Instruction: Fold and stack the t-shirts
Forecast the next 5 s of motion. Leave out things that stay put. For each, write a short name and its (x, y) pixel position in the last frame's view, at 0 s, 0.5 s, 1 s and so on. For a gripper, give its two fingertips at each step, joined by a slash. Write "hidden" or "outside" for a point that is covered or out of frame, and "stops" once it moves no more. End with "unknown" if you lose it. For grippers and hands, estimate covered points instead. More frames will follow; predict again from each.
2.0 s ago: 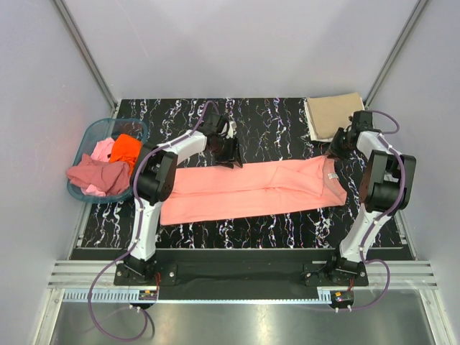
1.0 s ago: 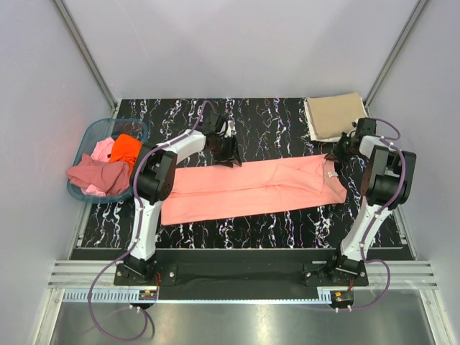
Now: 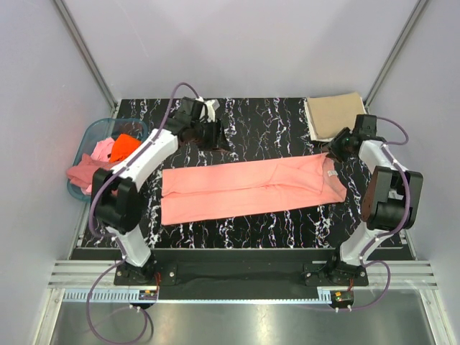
salmon pink t-shirt: (253, 188) (246, 189) (216, 185) (218, 174) (224, 174) (238, 180) (238, 180) (239, 179) (255, 175) stops
robot's left gripper: (221, 151)/(230, 150) (203, 162)/(213, 163) (196, 158)/(207, 160) (197, 188)/(207, 188) (209, 209)/(214, 208) (262, 210)/(267, 211) (223, 191)/(226, 191) (219, 223)/(221, 223) (250, 216)/(254, 216) (219, 217)/(226, 217) (206, 220)/(213, 219)
robot's right gripper: (322, 150)/(327, 156) (295, 165)/(300, 169) (259, 148)/(264, 151) (248, 121)/(253, 124) (268, 117)/(273, 120) (287, 138)/(292, 141) (273, 169)/(273, 169) (265, 179)/(265, 179) (292, 169)/(292, 169) (261, 201)/(265, 202) (243, 230)/(250, 231)

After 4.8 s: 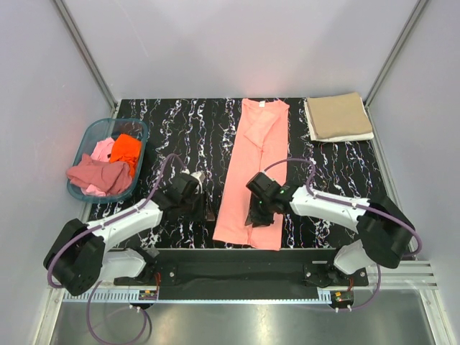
robot's left gripper: (206, 219)/(214, 218) (207, 220)/(215, 219) (209, 219)/(216, 218) (221, 228)/(227, 229) (226, 236)/(227, 236) (224, 231)/(229, 231) (218, 229)/(225, 230) (213, 226)/(220, 226) (217, 228)/(224, 227) (218, 228)/(225, 228) (220, 234)/(224, 234)
robot's right gripper: (247, 224)/(252, 225) (244, 235)/(248, 236) (254, 236)/(254, 236) (256, 237)/(258, 237) (257, 237)/(257, 237) (258, 232)/(261, 233) (267, 172)/(270, 172) (257, 156)/(258, 156) (254, 151)/(256, 151) (262, 178)/(271, 182) (279, 233)/(285, 237)

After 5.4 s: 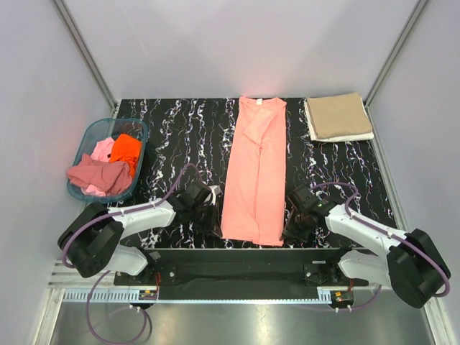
salmon pink t-shirt: (257, 172) (257, 171) (257, 164) (257, 152) (257, 145) (258, 141) stops
robot's left gripper: (221, 235)/(222, 235) (222, 235)/(222, 235) (234, 212)/(234, 212) (235, 176)/(235, 176) (234, 153)/(234, 153) (237, 139)/(237, 139) (233, 136)/(233, 136) (223, 136)/(228, 135) (229, 157)/(233, 156) (224, 171)/(231, 170) (229, 174)/(231, 173)
robot's right gripper: (281, 239)/(285, 242) (280, 241)/(280, 241) (276, 215)/(276, 215) (280, 177)/(280, 177) (277, 156)/(277, 156) (281, 147)/(281, 147) (283, 142)/(283, 142) (281, 136)/(286, 138) (280, 161)/(282, 162) (285, 176)/(288, 177) (271, 169)/(271, 169)

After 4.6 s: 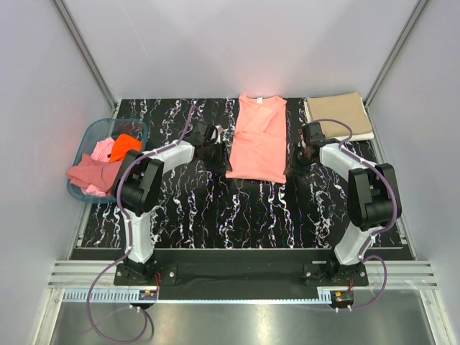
salmon pink t-shirt: (259, 139) (259, 139) (254, 156) (249, 168) (249, 165) (249, 162) stops
robot's left gripper: (224, 171)/(231, 169) (230, 175)/(230, 175) (224, 201)/(224, 201) (220, 189)/(224, 189) (229, 176)/(232, 175) (222, 166)/(227, 165) (224, 162)/(228, 161) (220, 159)/(224, 158) (209, 166)/(218, 164) (210, 205)/(219, 202) (216, 203)/(223, 200)
robot's right gripper: (285, 173)/(288, 174) (269, 176)/(269, 176) (271, 206)/(271, 206) (268, 201)/(268, 201) (264, 174)/(264, 174) (270, 165)/(270, 165) (270, 157)/(270, 157) (273, 154)/(273, 154) (275, 156)/(284, 160) (279, 197)/(290, 204) (275, 200)/(282, 207)

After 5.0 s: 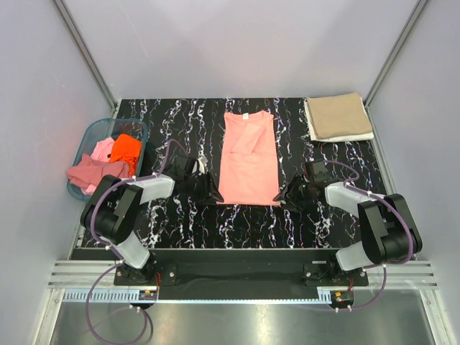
salmon pink t-shirt: (249, 160) (249, 166) (249, 172) (251, 187) (249, 173) (247, 162) (244, 151) (244, 151) (244, 148) stops
robot's left gripper: (216, 203)/(223, 200) (220, 202)/(221, 202) (223, 212)/(223, 212) (225, 229)/(225, 229) (218, 178)/(218, 178) (214, 139)/(214, 139) (207, 133)/(211, 131) (219, 135)/(222, 133) (220, 134)/(223, 133) (218, 128)/(220, 127) (216, 129)/(218, 127)
robot's right gripper: (275, 200)/(282, 207) (277, 202)/(278, 204) (286, 204)/(286, 204) (294, 216)/(294, 216) (282, 169)/(282, 169) (264, 129)/(264, 129) (264, 128)/(270, 132) (270, 132)/(271, 133) (261, 131)/(262, 131) (260, 125)/(261, 127) (259, 123)/(262, 126)

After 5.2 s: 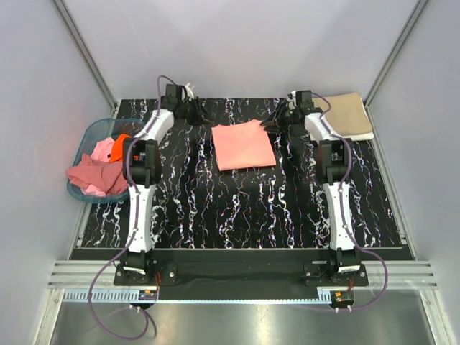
salmon pink t-shirt: (244, 146) (246, 148) (248, 150) (250, 152) (251, 152) (251, 152) (251, 152) (251, 152) (251, 152) (256, 151) (265, 148)
robot's left gripper: (211, 122)/(213, 120) (234, 147)/(237, 146) (221, 171)/(223, 171) (232, 154)/(234, 153) (238, 168)/(240, 167) (236, 163)/(240, 162) (220, 160)/(224, 160) (216, 173)/(220, 173) stops
robot's right gripper: (261, 126)/(264, 129) (259, 130)/(260, 131) (258, 158)/(259, 159) (265, 153)/(270, 157) (272, 136)/(273, 137) (276, 133)/(282, 137) (278, 133)/(290, 139) (277, 137)/(289, 141) (273, 138)/(283, 140) (276, 141)/(276, 141) (290, 130)/(290, 130)

